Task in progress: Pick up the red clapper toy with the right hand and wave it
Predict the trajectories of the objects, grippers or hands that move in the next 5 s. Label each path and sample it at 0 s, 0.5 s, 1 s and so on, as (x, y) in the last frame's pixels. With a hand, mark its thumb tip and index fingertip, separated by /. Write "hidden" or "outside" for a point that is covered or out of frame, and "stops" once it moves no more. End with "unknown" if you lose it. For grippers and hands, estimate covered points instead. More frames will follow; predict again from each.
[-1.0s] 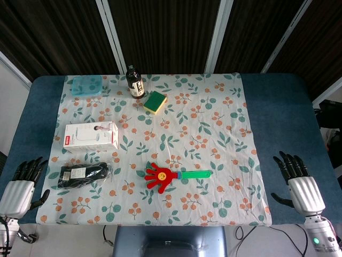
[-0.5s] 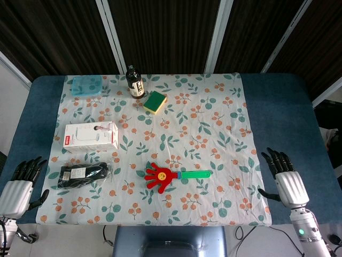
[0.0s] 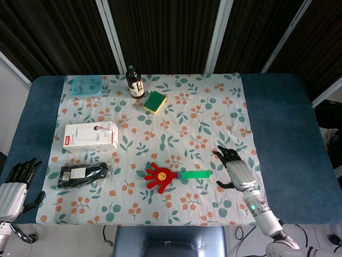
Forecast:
red hand-shaped clapper toy with green handle: (174, 176) (174, 176) (174, 176) (173, 176) (172, 176) (169, 174) (168, 169) (174, 165) (167, 178) (175, 170) (181, 167)
right robot hand: (217, 182)/(213, 152) (190, 179)/(186, 162) (187, 180)/(183, 168) (184, 181)/(183, 171) (182, 180)/(182, 171) (180, 178)/(179, 169) (179, 176)/(179, 167) (186, 177)/(185, 165) (181, 182)/(180, 172) (189, 178)/(188, 166) (192, 178)/(192, 166)

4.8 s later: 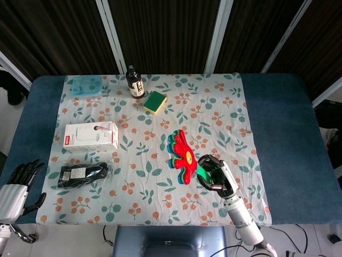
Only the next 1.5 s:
red hand-shaped clapper toy with green handle: (189, 161) (169, 177) (178, 173) (190, 168)
right robot hand: (198, 176)/(198, 163) (182, 182)/(182, 172) (190, 177)/(189, 169) (205, 176)/(201, 146)

